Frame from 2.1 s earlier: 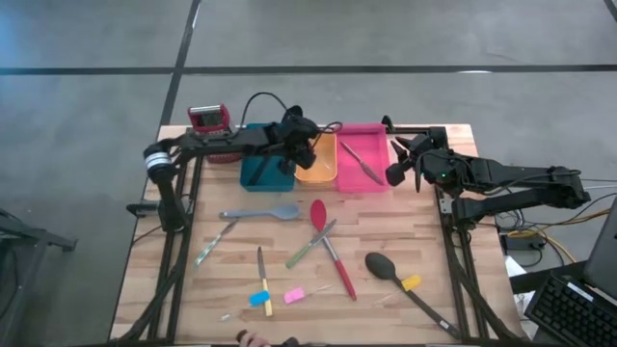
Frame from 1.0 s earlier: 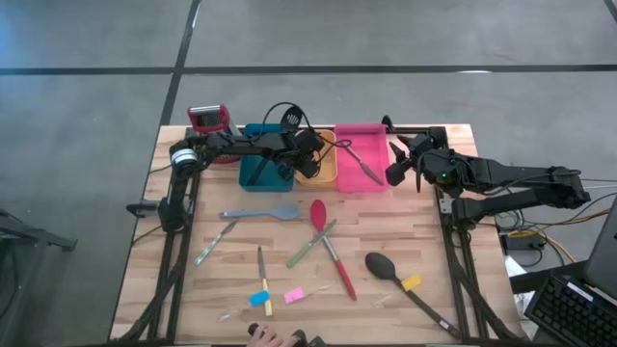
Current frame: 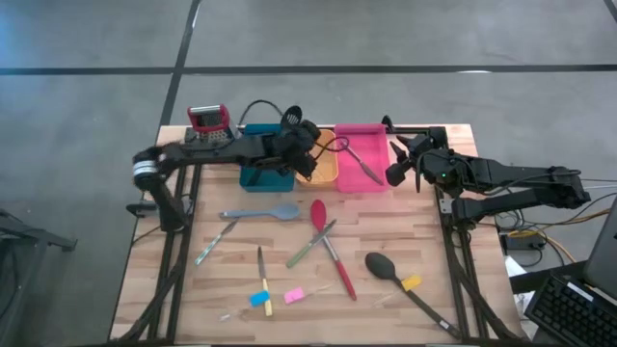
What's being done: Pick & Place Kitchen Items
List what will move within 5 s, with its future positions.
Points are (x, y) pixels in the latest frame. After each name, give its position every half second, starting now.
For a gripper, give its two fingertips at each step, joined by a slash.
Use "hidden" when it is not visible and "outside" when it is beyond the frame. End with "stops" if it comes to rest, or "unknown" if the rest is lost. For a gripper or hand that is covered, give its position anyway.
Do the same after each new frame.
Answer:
robot's left gripper: (310, 140)/(305, 147) (286, 139)/(286, 148) (278, 195)/(277, 206) (277, 216)/(276, 227) (265, 197)/(267, 206) (251, 180)/(254, 186) (246, 177)/(249, 180) (248, 179)/(250, 182) stops
robot's right gripper: (391, 143)/(396, 138) (391, 142)/(394, 140) (392, 141)/(394, 140) (383, 150)/(387, 146) (348, 184)/(349, 178) (325, 218)/(324, 209) (316, 240)/(312, 227) (313, 252)/(308, 240) (310, 255)/(305, 244) (311, 252)/(307, 244) (311, 246)/(310, 244)

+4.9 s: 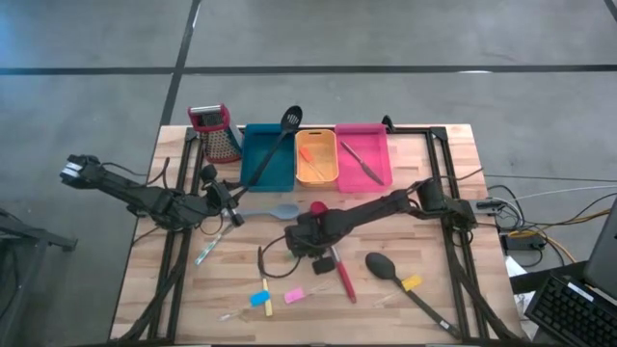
green-handled knife: (312, 241) (315, 225) (322, 212) (327, 212) (326, 215) (326, 218) (326, 221) (325, 221) (325, 220) (331, 225) (333, 225)
robot's left gripper: (249, 181)/(251, 184) (249, 181)/(251, 184) (250, 180)/(252, 183) (266, 203)/(267, 206) (284, 206)/(284, 209) (299, 232)/(298, 234) (309, 226)/(302, 237) (314, 224)/(306, 237) (319, 230)/(314, 238) (312, 235)/(311, 237) (315, 234)/(313, 235)
robot's right gripper: (309, 248)/(309, 246) (316, 230)/(316, 228) (326, 208)/(326, 206) (328, 211)/(328, 210) (328, 210)/(328, 210) (320, 218)/(319, 218) (321, 222)/(320, 223) (320, 220)/(319, 220) (320, 218)/(319, 218) (323, 217)/(321, 217) (341, 223)/(340, 223)

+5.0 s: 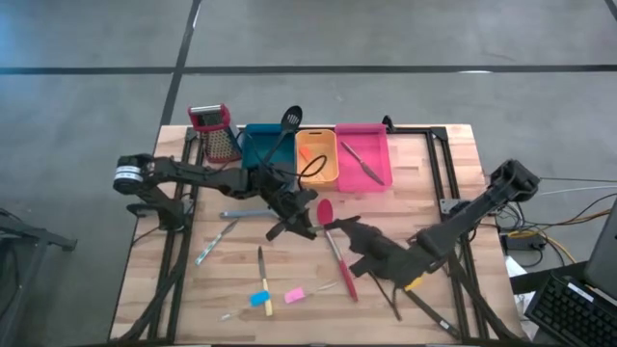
green-handled knife: (333, 225) (325, 220) (322, 218) (315, 212) (316, 208) (321, 208) (321, 208) (321, 208) (322, 208) (323, 208) (336, 204)
robot's left gripper: (315, 234)/(313, 235) (310, 231)/(309, 233) (321, 223)/(320, 224) (319, 214)/(318, 216) (320, 210)/(320, 212) (328, 208)/(327, 211) (328, 209)/(327, 211) (328, 209)/(327, 211) (328, 209)/(327, 211) (328, 210)/(327, 212) (326, 195)/(325, 208)
robot's right gripper: (341, 223)/(340, 223) (367, 191)/(369, 187) (400, 176)/(403, 170) (385, 194)/(386, 193) (374, 195)/(374, 194) (348, 210)/(352, 199) (330, 213)/(334, 201) (324, 209)/(326, 201) (316, 214)/(319, 202) (313, 209)/(313, 208) (330, 204)/(330, 203)

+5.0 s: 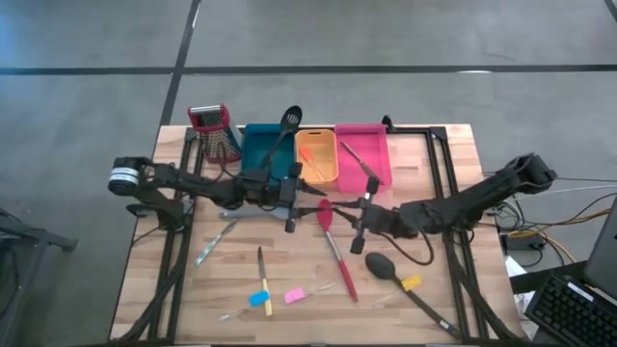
green-handled knife: (336, 204) (359, 168) (367, 134) (364, 131) (357, 135) (360, 147) (360, 154) (360, 158) stops
robot's left gripper: (326, 195)/(325, 208) (307, 184)/(307, 198) (299, 170)/(302, 183) (292, 165)/(296, 179) (289, 166)/(293, 179) (289, 166)/(293, 180) (289, 166)/(293, 179) (289, 166)/(293, 180) (289, 167)/(293, 180) (288, 169)/(292, 182) (276, 179)/(279, 191)
robot's right gripper: (330, 204)/(330, 203) (357, 164)/(357, 163) (361, 138)/(361, 137) (362, 134)/(362, 133) (360, 145)/(361, 144) (363, 157)/(364, 156) (369, 172)/(370, 171) (365, 168)/(369, 165) (367, 151)/(372, 147) (371, 154)/(372, 152) (373, 168)/(373, 168)

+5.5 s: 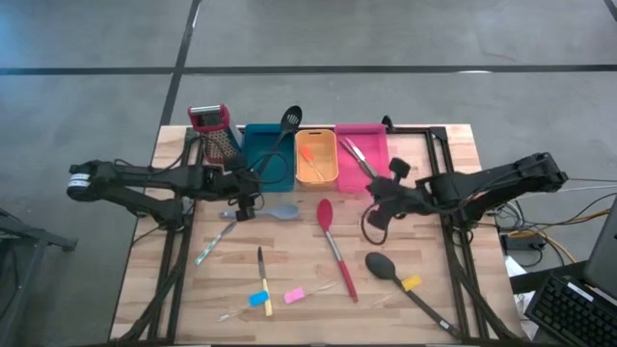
blue-gray serving spoon: (262, 213) (262, 213) (262, 213) (262, 213) (262, 214) (262, 211) (269, 183) (276, 155) (281, 133) (279, 135) (275, 139)
robot's left gripper: (256, 181)/(258, 193) (258, 180)/(259, 192) (263, 198)/(263, 209) (264, 207)/(264, 217) (265, 214)/(264, 216) (265, 209)/(265, 211) (279, 186)/(279, 189) (288, 148)/(288, 151) (282, 128)/(283, 130) (280, 131)/(281, 133) (277, 138)/(278, 139)
robot's right gripper: (367, 187)/(367, 187) (350, 194)/(350, 194) stops

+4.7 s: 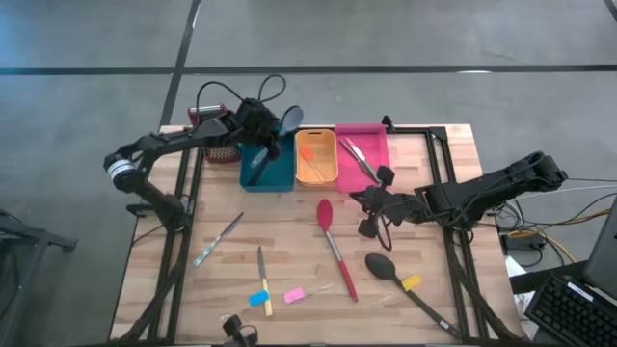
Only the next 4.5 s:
robot's left gripper: (279, 134)/(280, 136) (274, 140)/(276, 141) (273, 140)/(277, 144) (277, 127)/(282, 132) (305, 121)/(306, 127) (309, 153)/(306, 166) (294, 209)/(286, 224) (293, 223)/(288, 237) (279, 229)/(277, 242) (260, 221)/(261, 234)

